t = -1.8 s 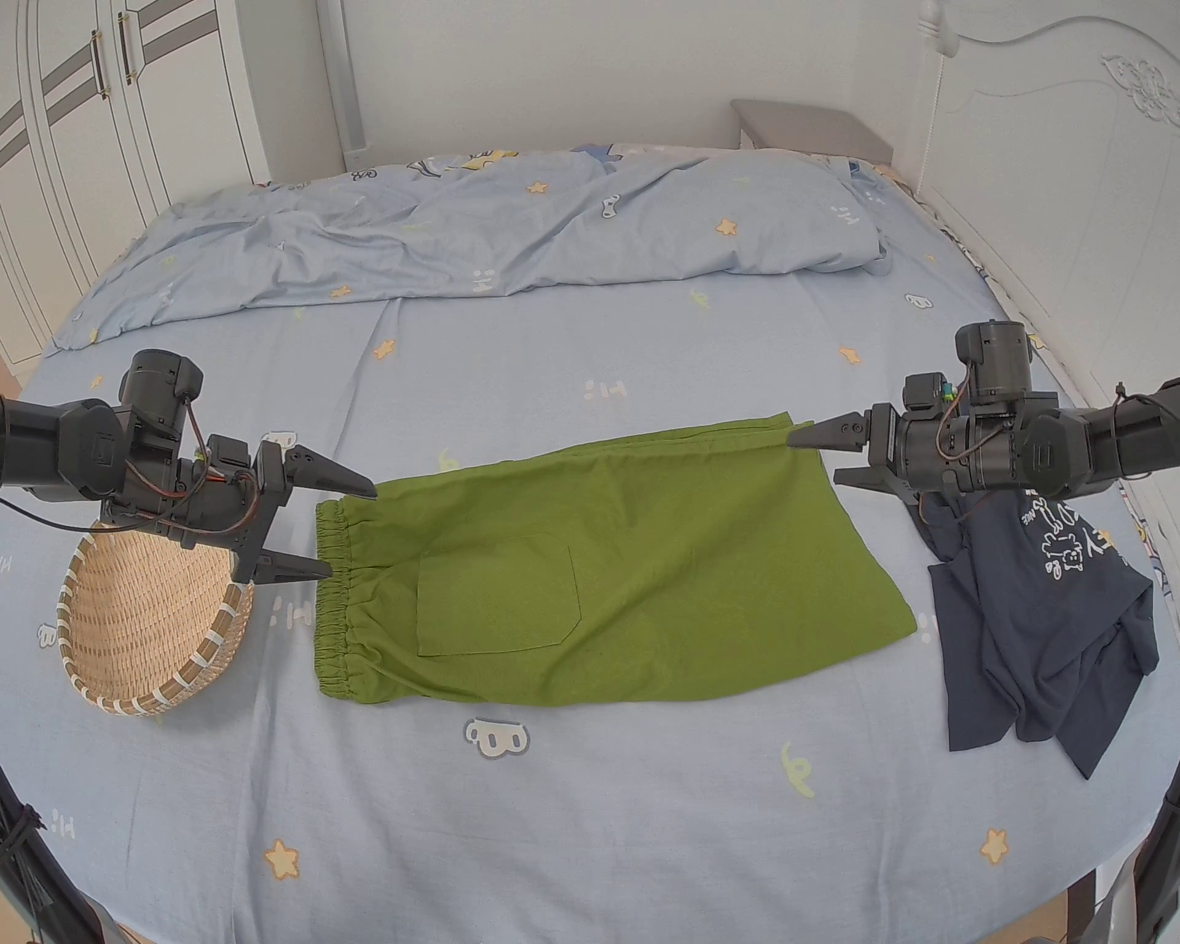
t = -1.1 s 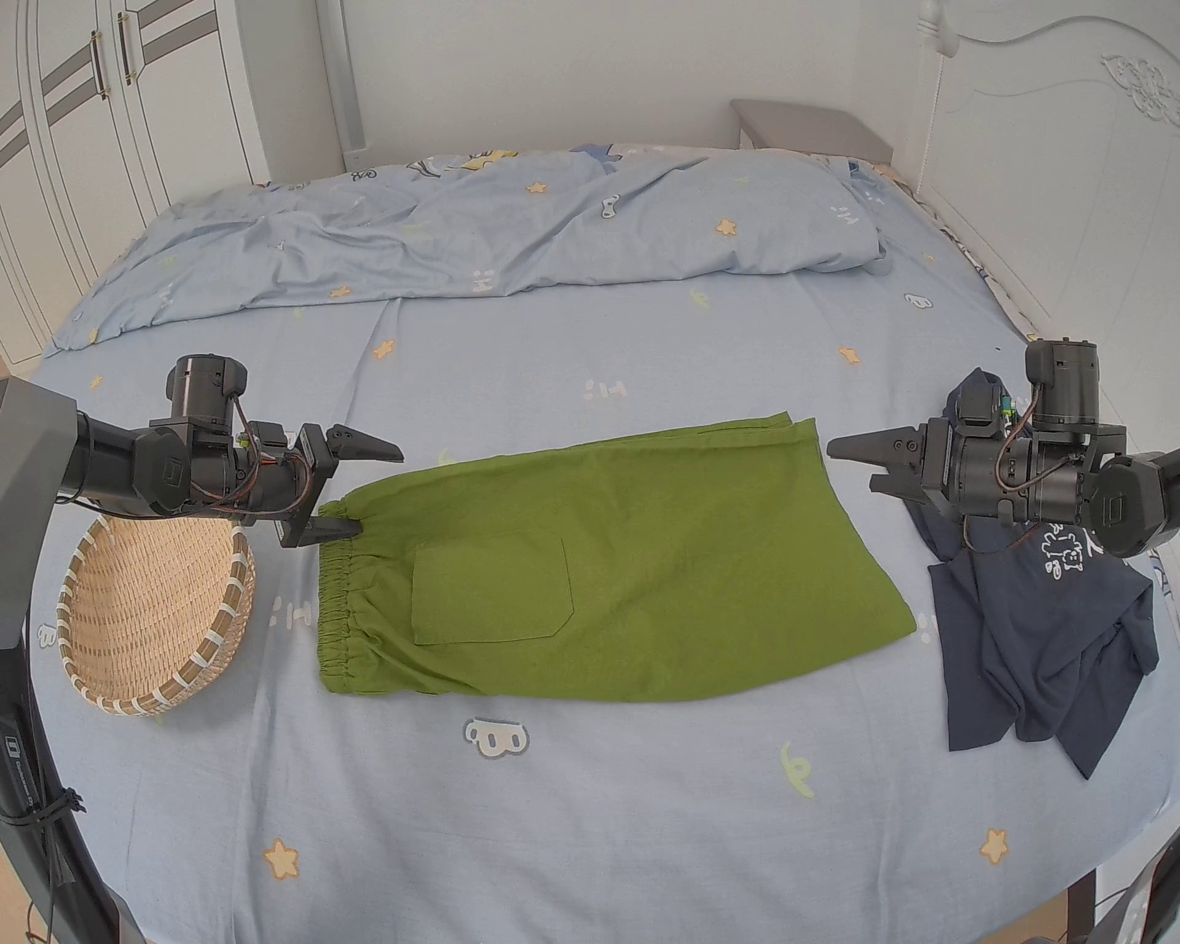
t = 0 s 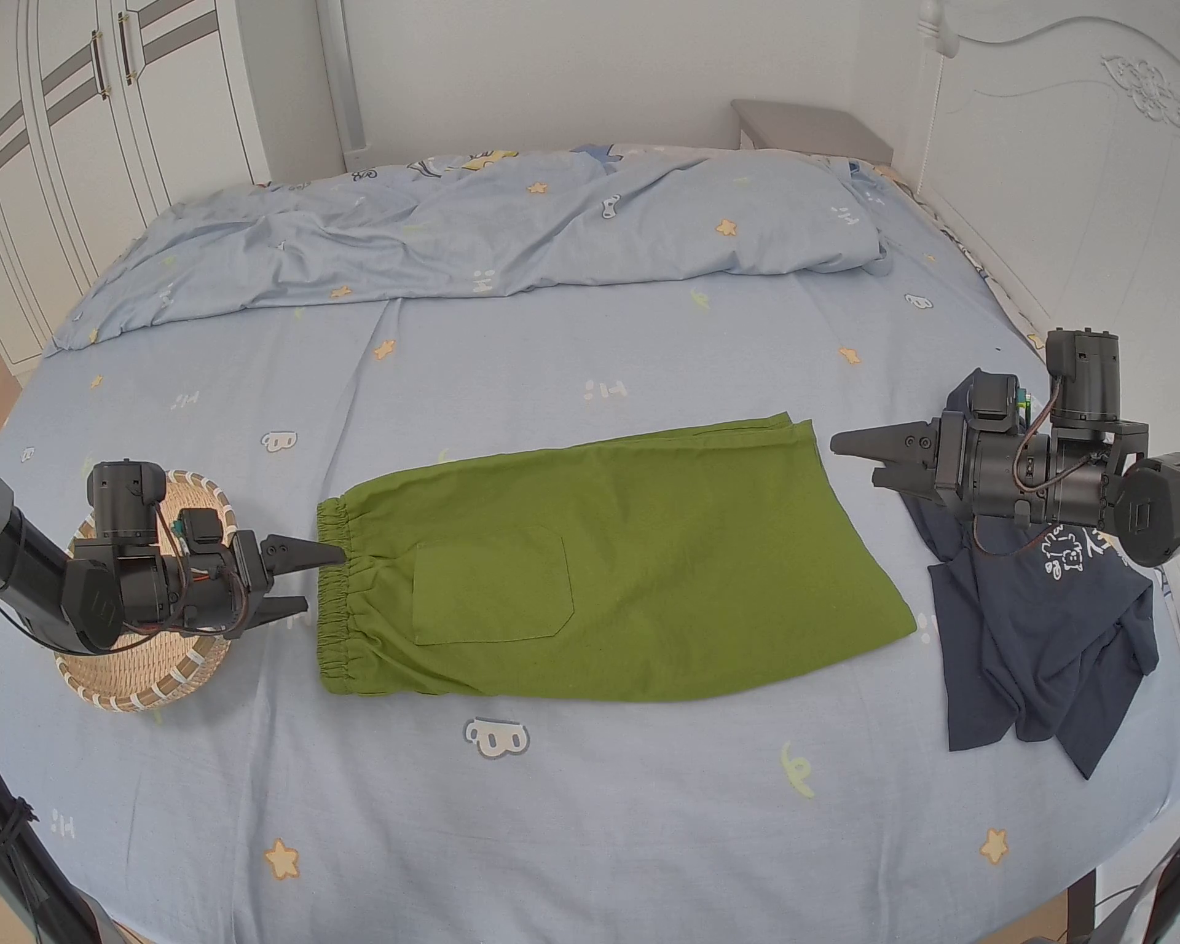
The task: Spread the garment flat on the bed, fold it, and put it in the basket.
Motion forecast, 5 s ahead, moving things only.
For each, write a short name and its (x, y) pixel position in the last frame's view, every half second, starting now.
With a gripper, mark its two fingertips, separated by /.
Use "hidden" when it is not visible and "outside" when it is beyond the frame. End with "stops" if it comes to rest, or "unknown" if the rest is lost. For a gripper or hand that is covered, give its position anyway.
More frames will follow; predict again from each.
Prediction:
green shorts: (612, 568) (612, 568) (612, 568) (610, 566) (608, 563) (605, 559) (605, 559) (605, 559) (611, 587) (600, 692) (583, 784)
robot's left gripper: (301, 597)/(337, 552) (331, 626)/(370, 588) (356, 615)/(395, 577) (371, 591)/(376, 584) (364, 585)/(370, 577) (360, 573)/(366, 565) (360, 573)/(366, 565) (360, 573)/(365, 565) (356, 601)/(362, 592) (300, 687)/(307, 682) (280, 783)/(286, 781)
robot's right gripper: (828, 447)/(868, 479) (829, 444)/(869, 475) (829, 443)/(868, 474) (841, 445)/(882, 477) (844, 506)/(890, 521) (826, 550)/(872, 562) (800, 578)/(840, 596) (830, 576)/(834, 578) (845, 581)/(848, 583) (870, 704)/(873, 706) (855, 859)/(859, 857)

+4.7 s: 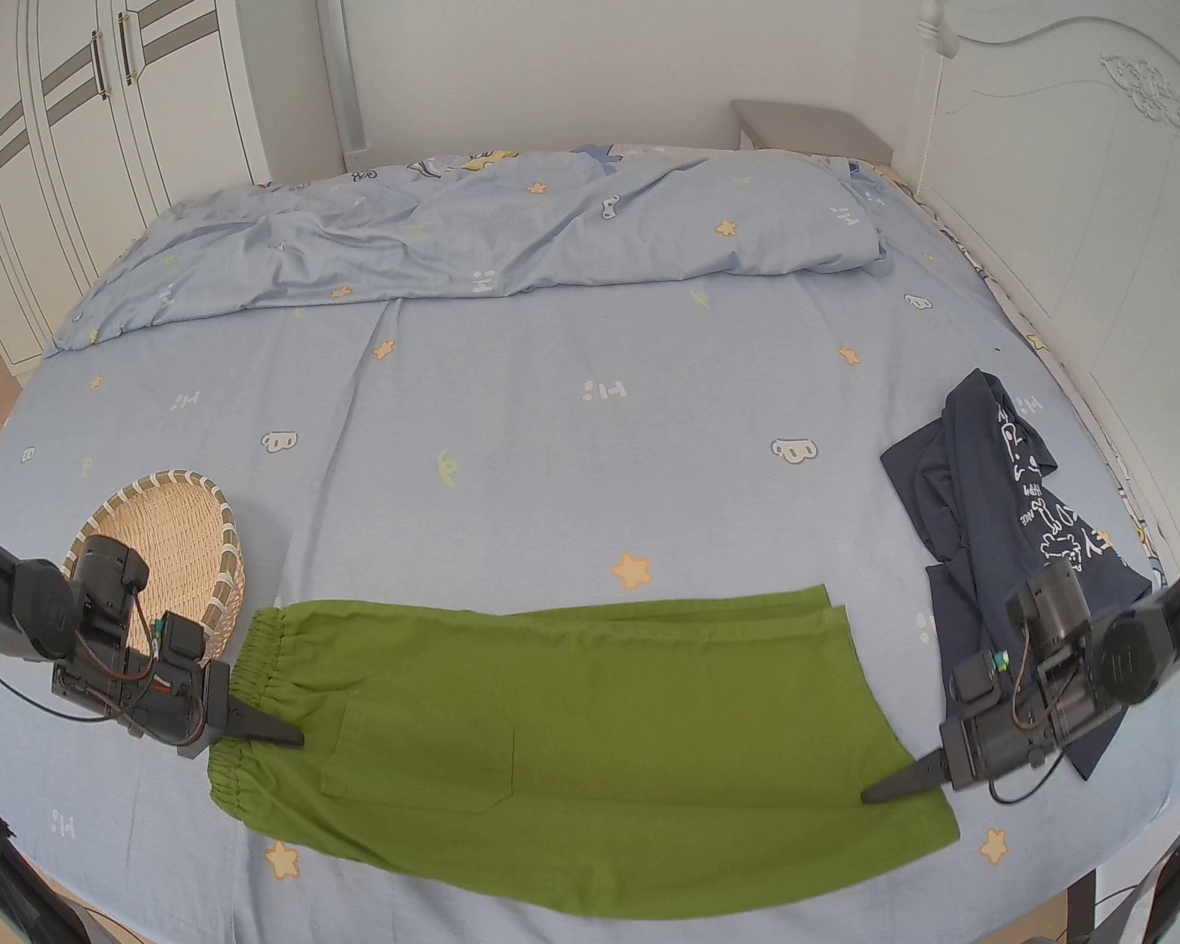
green shorts: (590, 749) (579, 808) (546, 804) (452, 774) (460, 767) (467, 760) (494, 760) (549, 769) (572, 785) (594, 800) (594, 800)
robot's left gripper: (286, 733)/(293, 729) (276, 789)/(282, 786) (249, 766)/(257, 764) (164, 697)/(173, 696) (157, 683)/(168, 683) (233, 685)/(247, 688) (386, 716)/(407, 717) (511, 727)/(535, 727) (573, 757)/(665, 756) (551, 756)/(705, 728) (387, 780)/(470, 766)
robot's right gripper: (863, 790)/(867, 790) (850, 865)/(861, 858) (866, 778)/(903, 767) (901, 600)/(934, 608) (906, 586)/(938, 593) (906, 590)/(938, 598) (905, 592)/(937, 600) (904, 596)/(936, 603) (904, 601)/(938, 608) (896, 609)/(932, 617) (888, 620)/(924, 627)

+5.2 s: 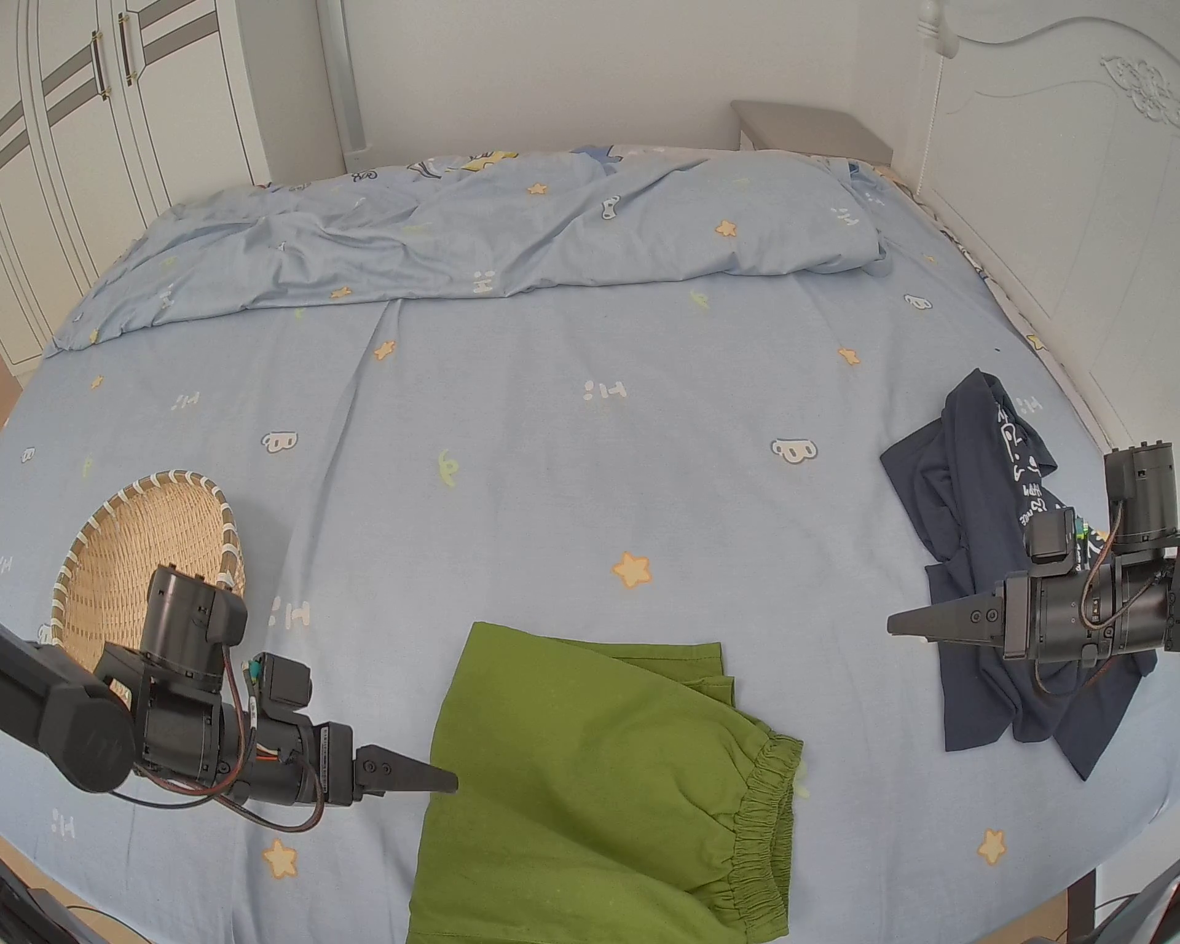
green shorts: (594, 800) (594, 800) (597, 800) (590, 778) (511, 675) (465, 638) (447, 610) (430, 581) (413, 553) (342, 562) (310, 572)
robot's left gripper: (381, 780)/(448, 774) (460, 816)/(525, 809) (508, 833)/(546, 830) (523, 791)/(531, 788) (456, 651)/(463, 646) (418, 603)/(425, 598) (410, 591)/(417, 585) (445, 615)/(453, 612) (392, 491)/(399, 487) (256, 454)/(261, 448) (235, 591)/(240, 586)
robot's right gripper: (886, 627)/(922, 632) (879, 639)/(916, 643) (876, 640)/(914, 646) (882, 612)/(924, 622) (880, 591)/(927, 610) (880, 590)/(927, 608) (883, 587)/(930, 604) (884, 585)/(930, 602) (884, 586)/(930, 602) (891, 579)/(935, 595) (899, 575)/(941, 589)

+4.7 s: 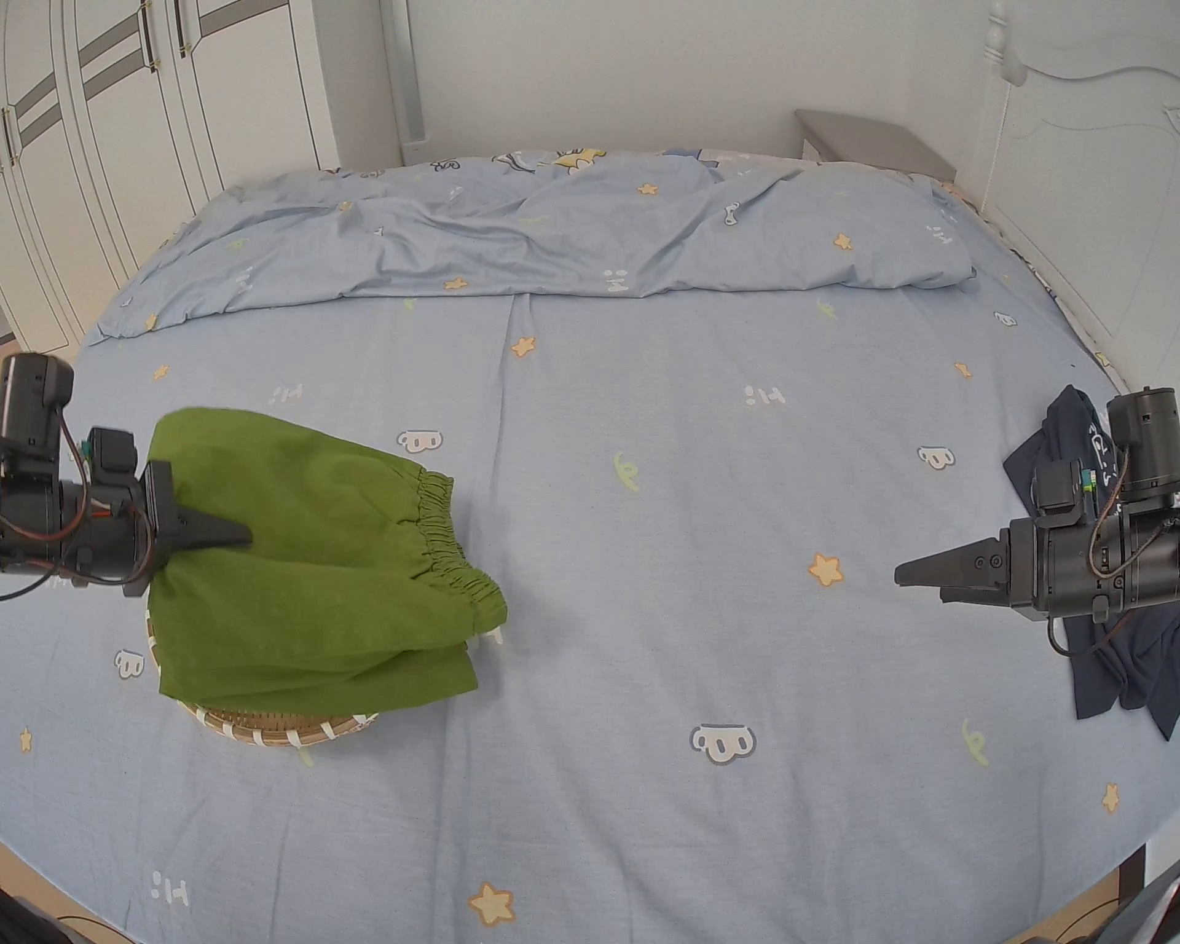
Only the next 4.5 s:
robot's left gripper: (236, 534)/(241, 528) (236, 613)/(241, 608) (243, 608)/(253, 599) (180, 590)/(245, 540) (131, 557)/(202, 504) (40, 706)/(83, 685) (48, 802)/(95, 815) (65, 790)/(148, 847) (57, 792)/(132, 834) (53, 791)/(138, 839)
robot's right gripper: (893, 578)/(937, 593) (901, 576)/(943, 589) (897, 582)/(939, 594) (900, 582)/(943, 592) (995, 651)/(1039, 625) (1047, 864)/(1092, 793) (1049, 910)/(1099, 831) (1092, 854)/(1149, 787) (1115, 799)/(1177, 742) (1113, 788)/(1176, 743)

